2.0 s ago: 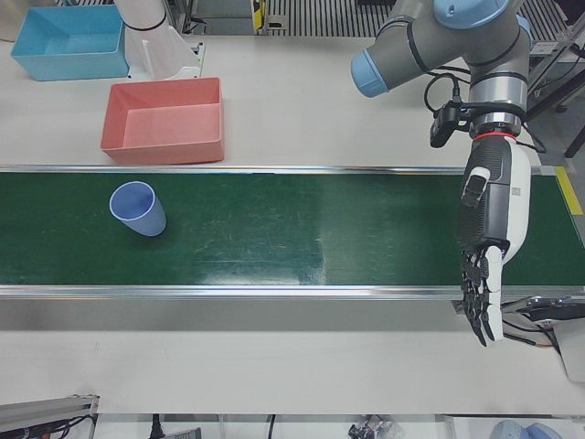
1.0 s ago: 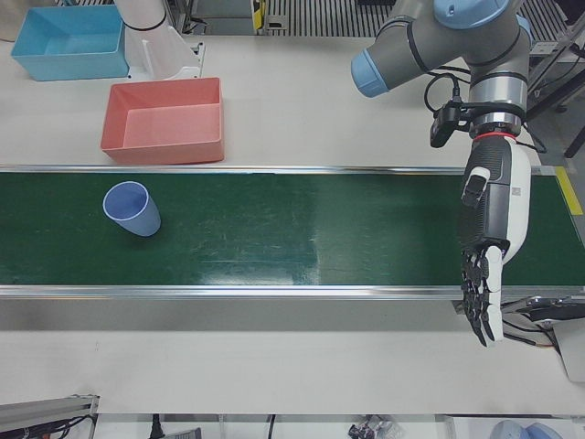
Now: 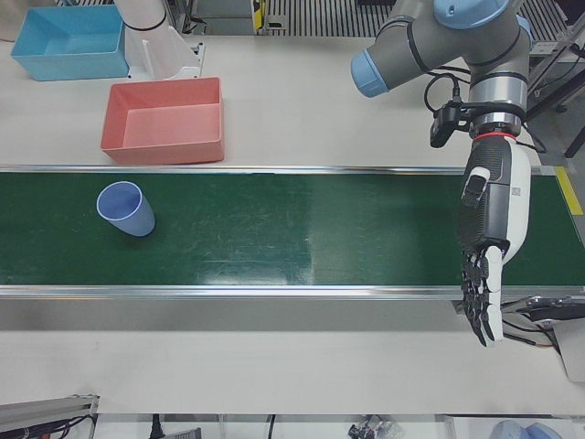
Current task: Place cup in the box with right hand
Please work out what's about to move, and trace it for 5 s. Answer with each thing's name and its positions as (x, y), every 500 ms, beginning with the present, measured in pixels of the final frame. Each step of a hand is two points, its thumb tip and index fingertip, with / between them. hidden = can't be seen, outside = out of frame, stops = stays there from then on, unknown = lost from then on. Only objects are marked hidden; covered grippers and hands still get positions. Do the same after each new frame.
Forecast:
blue plastic cup: (125, 209) (122, 209) (119, 209) (116, 209) (113, 209) (110, 209) (107, 209) (104, 209) (101, 209) (97, 209) (94, 209)

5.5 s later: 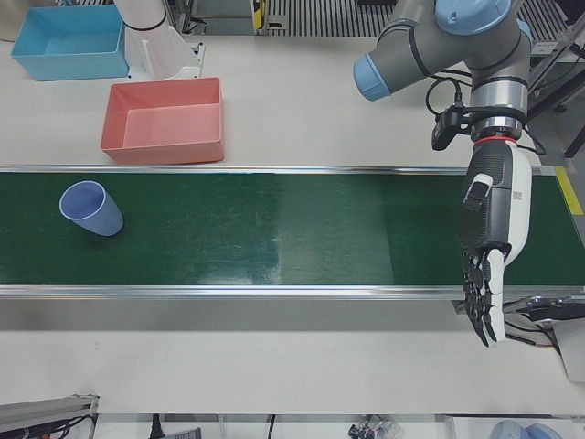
blue plastic cup: (90, 209) (87, 209) (84, 209) (81, 209) (78, 209) (74, 209) (71, 209) (69, 209) (66, 209) (63, 209) (59, 209)

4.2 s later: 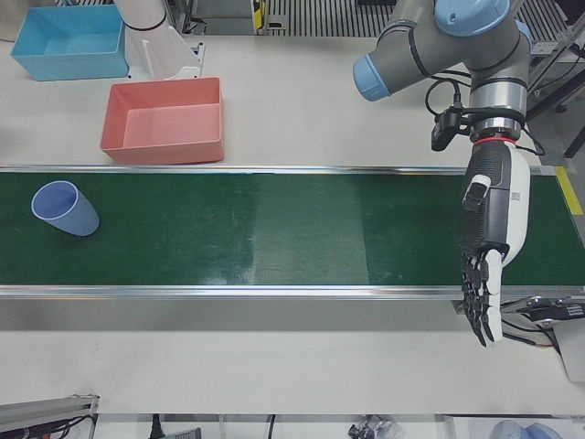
blue plastic cup: (65, 209) (62, 209) (58, 209) (55, 209) (52, 209) (49, 209) (46, 208) (43, 208) (40, 208) (37, 208) (33, 208)

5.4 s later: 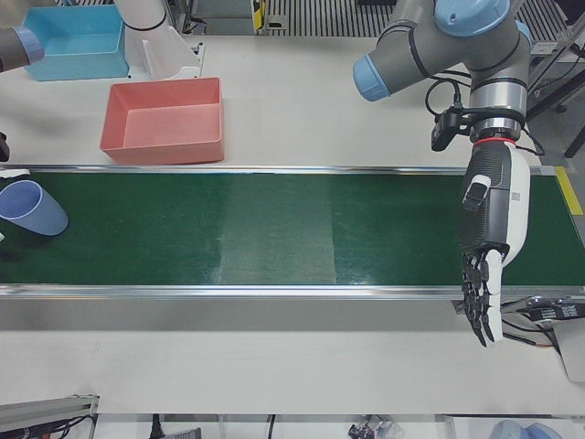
blue plastic cup: (30, 208) (27, 208) (25, 208) (22, 208) (18, 208) (16, 208) (13, 208) (10, 207) (7, 207) (5, 198) (4, 184)
left robot hand: (28, 173)/(3, 238) (32, 174)/(7, 238) (36, 175)/(11, 238) (38, 176)/(13, 238) (36, 179)/(12, 239) (36, 179)/(12, 238) (36, 180)/(12, 238) (35, 181)/(11, 238) (34, 183)/(10, 238) (30, 174)/(10, 226) (24, 160)/(9, 209)

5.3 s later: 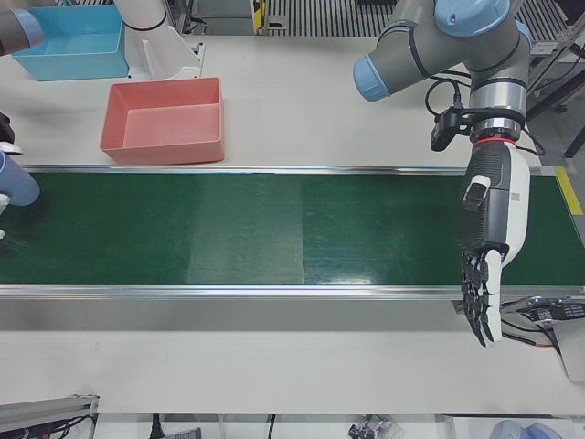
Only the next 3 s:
blue plastic cup: (3, 177) (47, 122) (89, 70) (106, 95) (123, 119) (129, 134) (130, 136)
left robot hand: (21, 152)/(8, 199) (60, 96)/(59, 140) (97, 42)/(108, 82) (93, 31)/(101, 81) (89, 21)/(93, 80) (30, 43)/(23, 84) outside

